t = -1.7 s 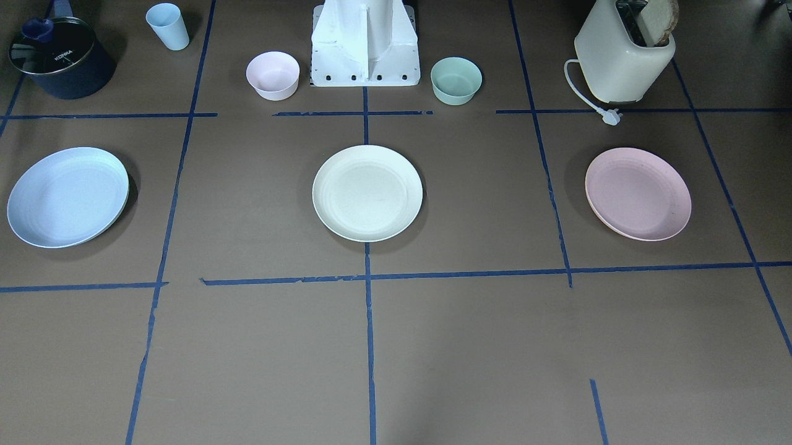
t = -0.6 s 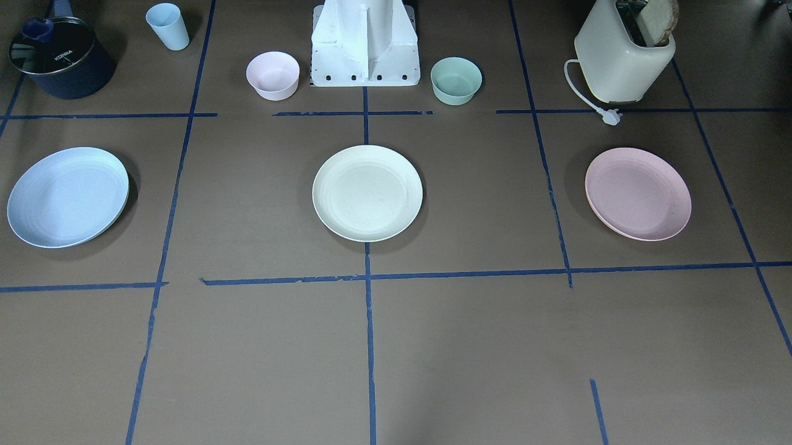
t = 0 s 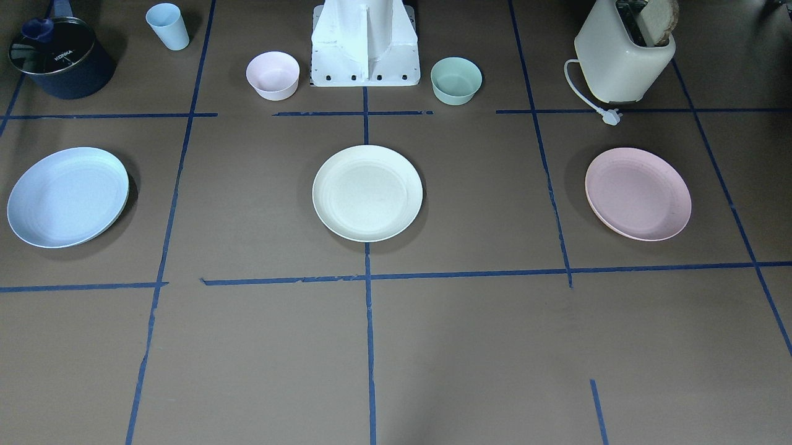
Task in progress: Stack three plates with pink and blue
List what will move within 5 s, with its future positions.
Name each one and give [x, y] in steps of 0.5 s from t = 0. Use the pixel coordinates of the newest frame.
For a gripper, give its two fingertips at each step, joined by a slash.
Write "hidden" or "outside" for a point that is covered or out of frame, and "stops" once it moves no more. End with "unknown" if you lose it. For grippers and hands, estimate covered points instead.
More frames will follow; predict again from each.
pink plate: [637, 194] [637, 194] [636, 194] [633, 193] [624, 193] [558, 191] [493, 189] [442, 186] [402, 183] [365, 181] [366, 184]
robot's left gripper: outside [772, 184]/[733, 179] [715, 198]/[682, 197] [693, 198]/[670, 197] [673, 193]/[671, 193] [637, 185]/[636, 185] [553, 188]/[551, 188] [446, 167]/[445, 167] [427, 173]/[425, 173] [420, 173]/[418, 173] [435, 175]/[411, 174]

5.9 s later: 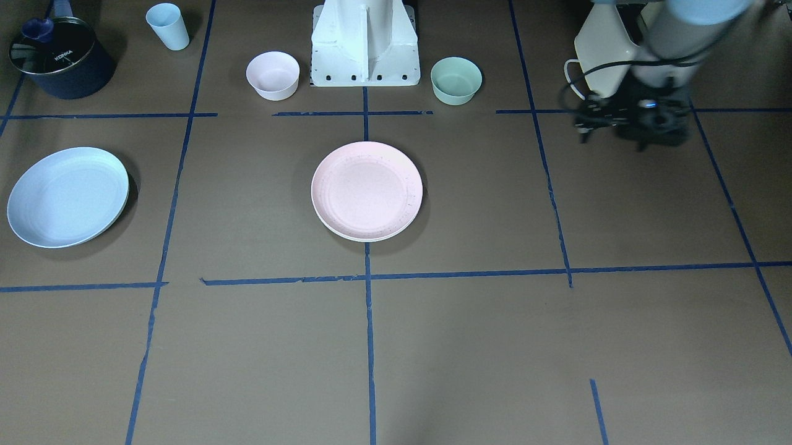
light blue plate: [68, 197] [68, 197] [68, 197] [68, 197] [68, 197] [68, 197] [72, 196] [77, 195] [99, 193] [189, 187] [280, 181]
robot's left gripper: [647, 149]/[595, 140] outside/[750, 116] outside stops
robot's right gripper: outside outside outside outside [23, 204]/outside [38, 200]/[1, 205] [31, 200]/[1, 203] [24, 203]/[16, 204] [36, 196]/[34, 197] [107, 206]/[106, 206] [234, 191]/[233, 192]

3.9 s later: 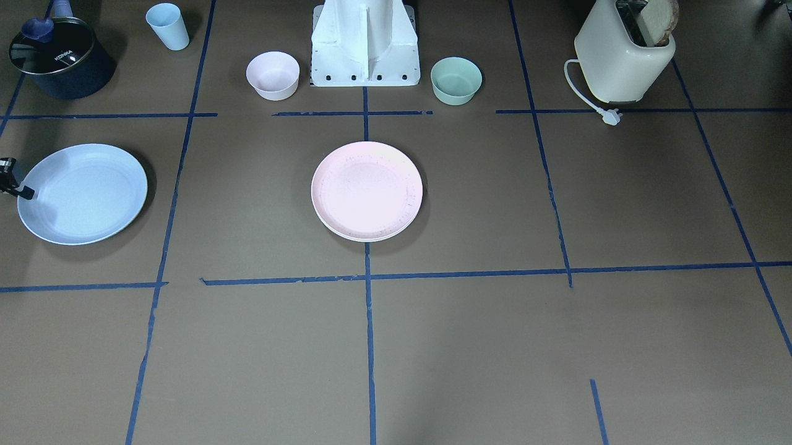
light blue plate: [82, 194] [173, 188] [264, 183] [338, 179] [352, 183] [366, 188] stops
robot's right gripper: [33, 198]/[30, 198] [83, 204]/[82, 205] [214, 196]/[212, 197] [297, 173]/[295, 174] [318, 179]/[316, 179] [324, 180]/[314, 181] [308, 184]/[269, 188] [186, 217]/[132, 227] outside outside outside

